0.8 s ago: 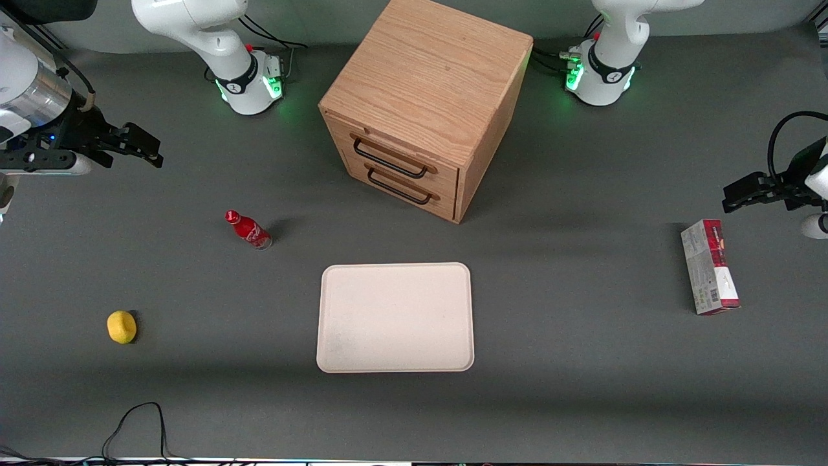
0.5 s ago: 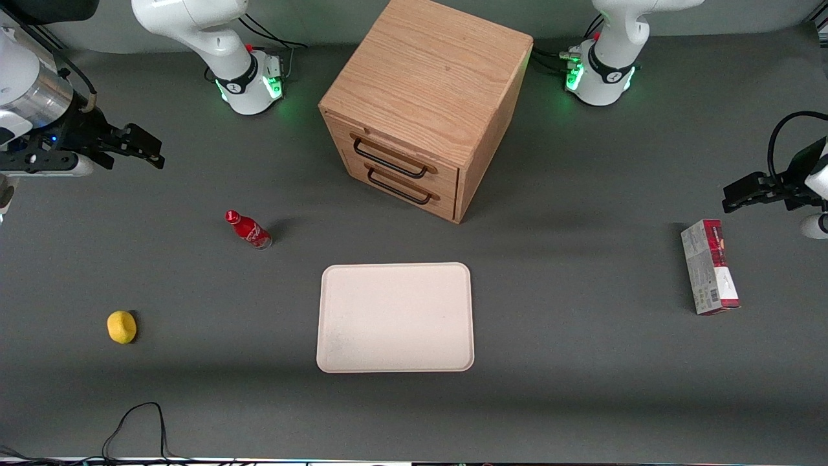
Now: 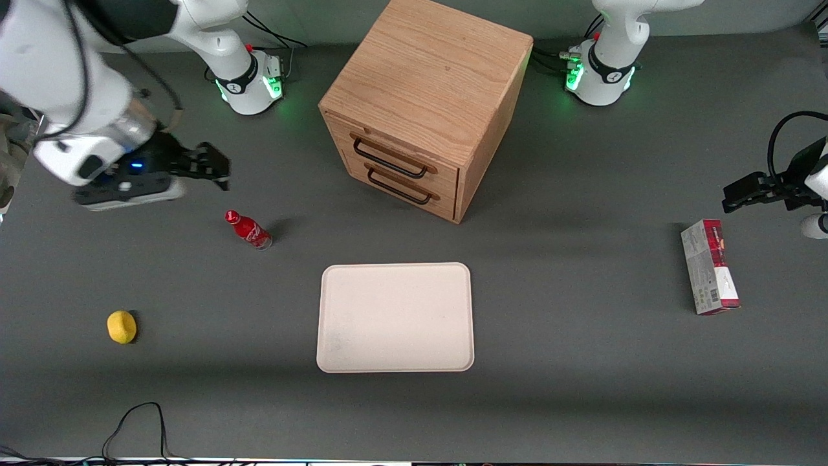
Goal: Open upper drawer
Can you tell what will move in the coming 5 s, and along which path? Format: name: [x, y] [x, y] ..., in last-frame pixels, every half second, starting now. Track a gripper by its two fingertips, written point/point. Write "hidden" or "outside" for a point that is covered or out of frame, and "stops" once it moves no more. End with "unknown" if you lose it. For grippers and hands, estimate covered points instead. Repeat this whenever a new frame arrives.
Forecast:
upper wooden drawer with black handle: [417, 110] [417, 110] [417, 110] [417, 110] [417, 110] [417, 110] [415, 114] [410, 123] [399, 143] [384, 169] [374, 186]
gripper: [175, 195]/[225, 187] [292, 183]/[333, 153] [347, 179]/[372, 140] [360, 195]/[380, 158] [368, 192]/[387, 155] [370, 196]/[388, 160] [374, 200]/[391, 164] [365, 216]/[381, 180] [349, 235]/[365, 198] [318, 265]/[337, 227] [304, 282]/[325, 245]

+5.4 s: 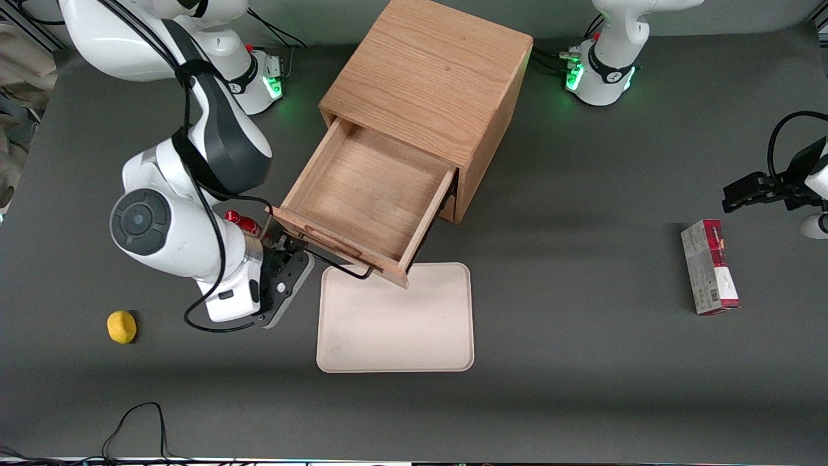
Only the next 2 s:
gripper: [279, 302]/[305, 263] [181, 275]/[224, 245] [125, 194]/[173, 183] [111, 173]/[159, 164] unknown

